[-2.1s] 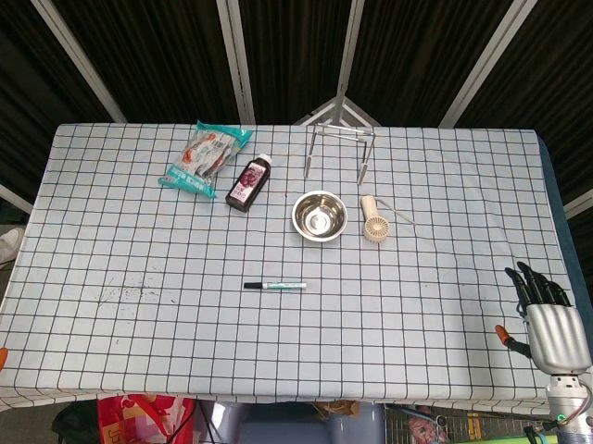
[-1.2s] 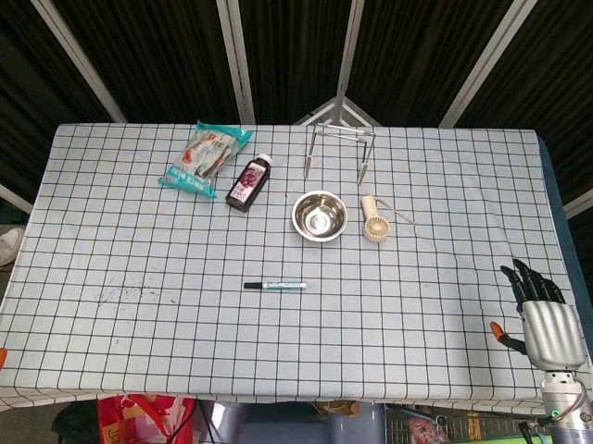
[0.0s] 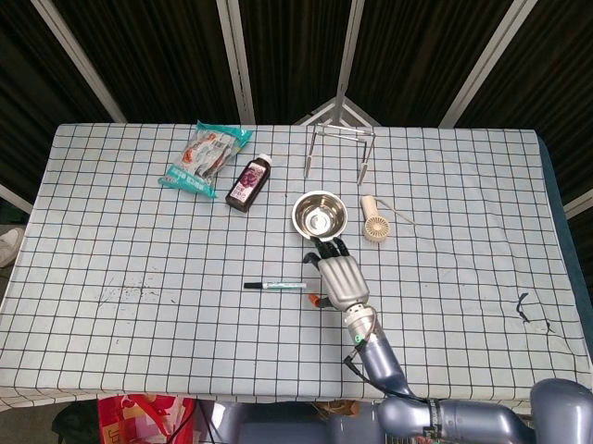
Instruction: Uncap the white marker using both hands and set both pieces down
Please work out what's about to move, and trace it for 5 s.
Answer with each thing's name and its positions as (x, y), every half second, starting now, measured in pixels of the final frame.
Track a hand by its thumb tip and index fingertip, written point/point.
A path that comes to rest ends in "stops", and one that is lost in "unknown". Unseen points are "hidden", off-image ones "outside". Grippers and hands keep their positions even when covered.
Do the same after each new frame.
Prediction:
white marker body: (283, 286) (283, 286) (283, 286) (283, 286) (283, 286) (282, 287) (282, 288) (282, 289) (286, 285) (303, 271) (320, 260)
black marker cap: (253, 286) (253, 286) (253, 286) (253, 286) (254, 286) (253, 287) (252, 289) (252, 290) (254, 285) (268, 269) (284, 257)
left robot hand: outside outside outside outside outside outside outside (4, 337)/(0, 280) (24, 330)/(10, 273) (64, 317)/(52, 264) (118, 303)/(117, 260)
right robot hand: (310, 295)/(304, 262) (287, 298)/(283, 275) (285, 294)/(284, 279) (289, 291)/(289, 280) (290, 290)/(291, 281) (289, 291)/(290, 282) (289, 293)/(289, 283) (289, 294)/(290, 284) (294, 290)/(295, 280) (310, 276)/(313, 266) (328, 266)/(331, 255)

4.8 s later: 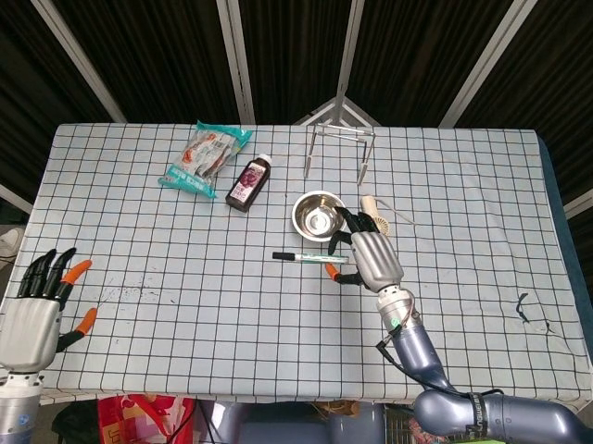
white marker body: (320, 259) (322, 261) (279, 278) (252, 278) (251, 279) (253, 278) (256, 277) (259, 277) (261, 277) (274, 273) (297, 273)
black marker cap: (284, 256) (284, 258) (241, 280) (214, 281) (213, 283) (215, 282) (217, 280) (220, 279) (219, 278) (197, 279) (171, 282)
left robot hand: (94, 309)/(90, 263) (156, 295)/(158, 257) (175, 292)/(178, 257) (183, 290)/(185, 259) (193, 291)/(197, 266) (206, 290)/(211, 269) (218, 289)/(221, 275) (222, 286)/(223, 275) (221, 284)/(222, 275) (201, 285)/(200, 275) (174, 287)/(173, 279)
right robot hand: (327, 265)/(330, 254) (329, 267)/(333, 256) (289, 284)/(291, 272) (262, 283)/(264, 272) (262, 284)/(263, 273) (264, 284)/(265, 273) (266, 283)/(268, 272) (269, 282)/(271, 272) (272, 282)/(274, 271) (286, 279)/(288, 268) (309, 279)/(312, 268)

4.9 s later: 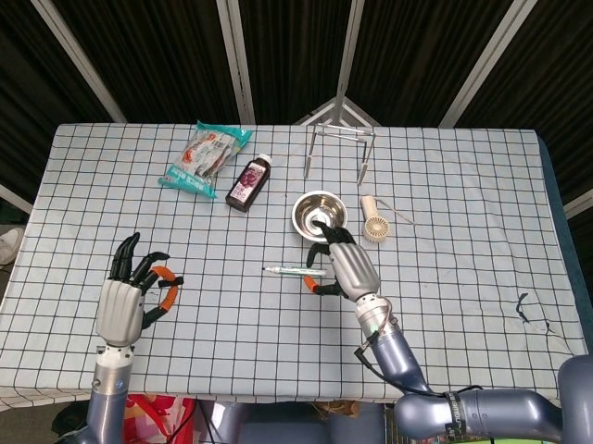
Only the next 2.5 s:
white marker body: (294, 271) (311, 280) (311, 282) (313, 286) (318, 293) (319, 297)
black marker cap: (171, 282) (168, 284) (184, 283) (195, 283) stops
left robot hand: (175, 287)/(173, 278) (171, 289)/(170, 280) (183, 290)/(177, 258) (153, 291)/(139, 243) (82, 293)/(54, 241) (57, 296)/(21, 243)
right robot hand: (306, 277)/(309, 266) (322, 287)/(324, 277) (322, 288)/(324, 278) (324, 291)/(326, 282) (337, 293)/(339, 270) (351, 290)/(355, 247)

